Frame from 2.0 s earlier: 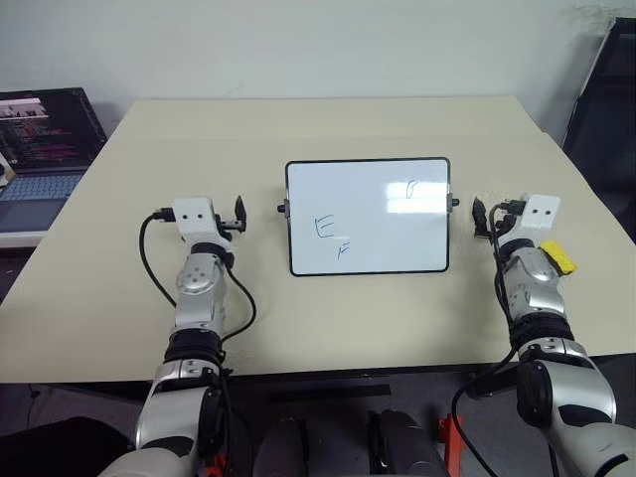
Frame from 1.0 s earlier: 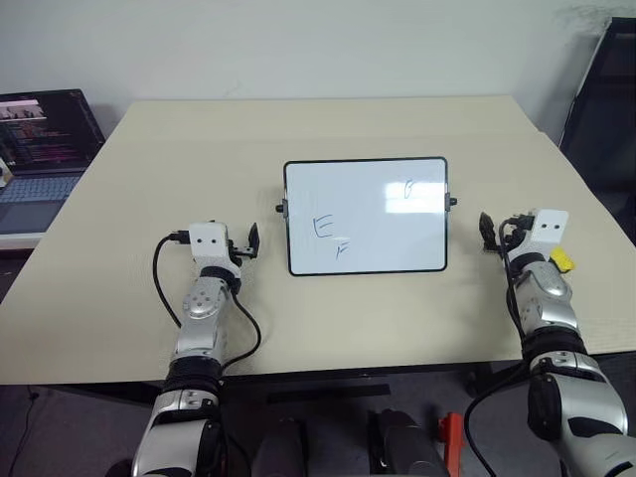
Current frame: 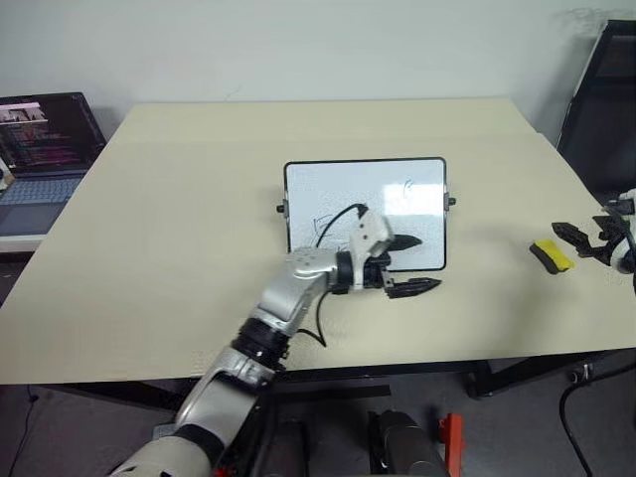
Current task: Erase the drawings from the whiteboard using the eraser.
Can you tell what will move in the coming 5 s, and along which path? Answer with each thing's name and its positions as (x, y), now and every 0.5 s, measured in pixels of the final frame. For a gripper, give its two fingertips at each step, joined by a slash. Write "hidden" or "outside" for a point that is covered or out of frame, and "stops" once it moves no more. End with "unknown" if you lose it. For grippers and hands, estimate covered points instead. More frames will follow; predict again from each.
yellow and black eraser: (553, 257) (553, 257) (553, 257) (553, 257) (549, 255) (544, 254) (534, 224) (494, 198) (427, 203) (359, 208) (319, 229)
left gripper: (442, 281)/(422, 241) (455, 279)/(433, 240) (455, 282)/(435, 241) (451, 286)/(432, 244) (446, 290)/(429, 247) (444, 293)/(427, 250) (423, 282)/(404, 241) (343, 258)/(320, 217) (320, 260)/(295, 221) (297, 262)/(270, 226) (283, 262)/(254, 227)
right gripper: (552, 224)/(592, 217) (542, 247)/(576, 236) (534, 255)/(568, 246) (529, 258)/(561, 249) (526, 261)/(554, 253) (534, 259)/(551, 253) (528, 233)/(544, 224) (487, 210)/(503, 198) (422, 214)/(431, 200) (356, 217)/(360, 202) (318, 237)/(317, 221)

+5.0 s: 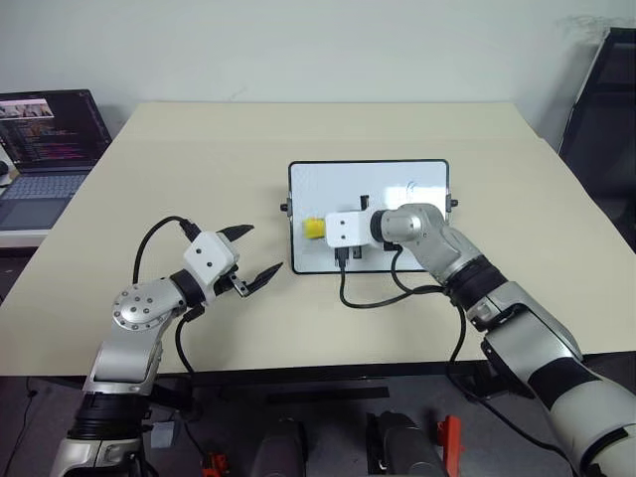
yellow and black eraser: (319, 229) (325, 224) (335, 205) (373, 199) (412, 193) (448, 182) (448, 182) (446, 182) (401, 195) (350, 214) (332, 231)
left gripper: (283, 262)/(254, 227) (284, 259)/(255, 225) (289, 258)/(262, 224) (293, 261)/(267, 225) (297, 264)/(272, 226) (304, 265)/(280, 224) (306, 254)/(281, 210) (300, 248)/(275, 202) (299, 258)/(276, 212) (298, 270)/(277, 225) (296, 274)/(276, 231)
right gripper: (318, 237)/(317, 221) (324, 232)/(323, 216) (333, 213)/(333, 197) (369, 208)/(374, 191) (406, 204)/(415, 185) (443, 199)/(453, 176) (443, 199)/(453, 176) (441, 199)/(451, 176) (397, 209)/(405, 188) (347, 224)/(352, 206) (330, 239)/(332, 223)

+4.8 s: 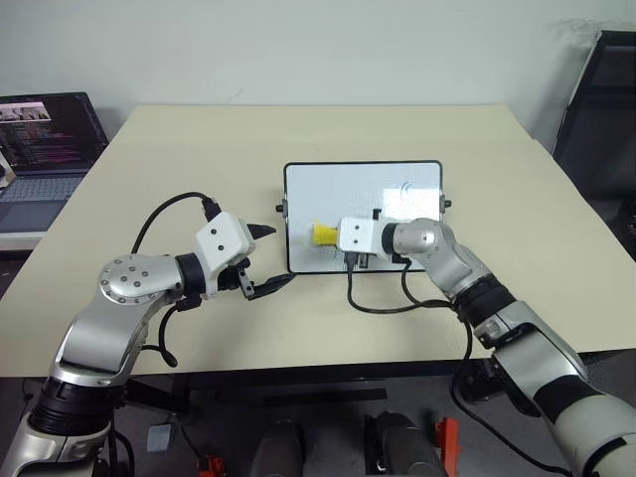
yellow and black eraser: (329, 235) (337, 225) (342, 223) (414, 207) (465, 191) (469, 183) (449, 174) (408, 179) (396, 204) (411, 207) (487, 233)
left gripper: (296, 274)/(277, 231) (295, 274)/(275, 231) (297, 271)/(275, 229) (293, 269)/(272, 225) (291, 266)/(270, 222) (292, 263)/(271, 219) (294, 261)/(273, 217) (296, 261)/(275, 217) (296, 262)/(274, 219) (309, 262)/(288, 219) (374, 272)/(354, 229)
right gripper: (327, 242)/(329, 227) (334, 233)/(337, 217) (338, 231)/(343, 215) (407, 217)/(419, 201) (456, 202)/(470, 186) (462, 194)/(476, 179) (442, 185)/(456, 170) (402, 189)/(415, 174) (392, 214)/(402, 197) (407, 217)/(418, 201) (482, 241)/(494, 226)

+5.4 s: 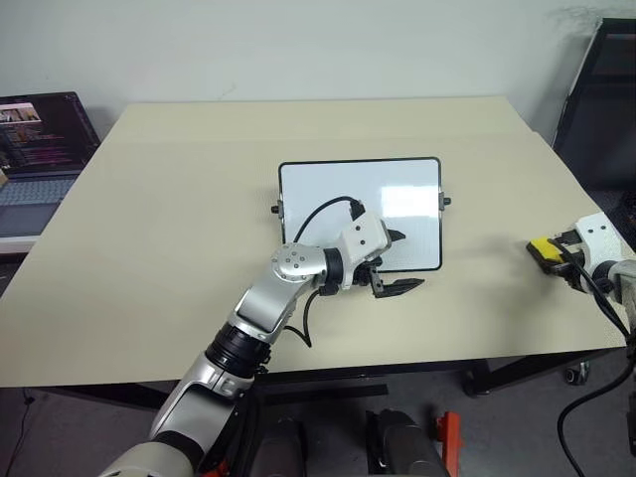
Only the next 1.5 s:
left gripper: (425, 280)/(406, 236) (358, 262)/(332, 233) (277, 236)/(240, 227) (236, 224)/(192, 226)
right gripper: (542, 261)/(555, 246) (513, 246)/(534, 234) (479, 228)/(509, 219) (457, 216)/(493, 210)

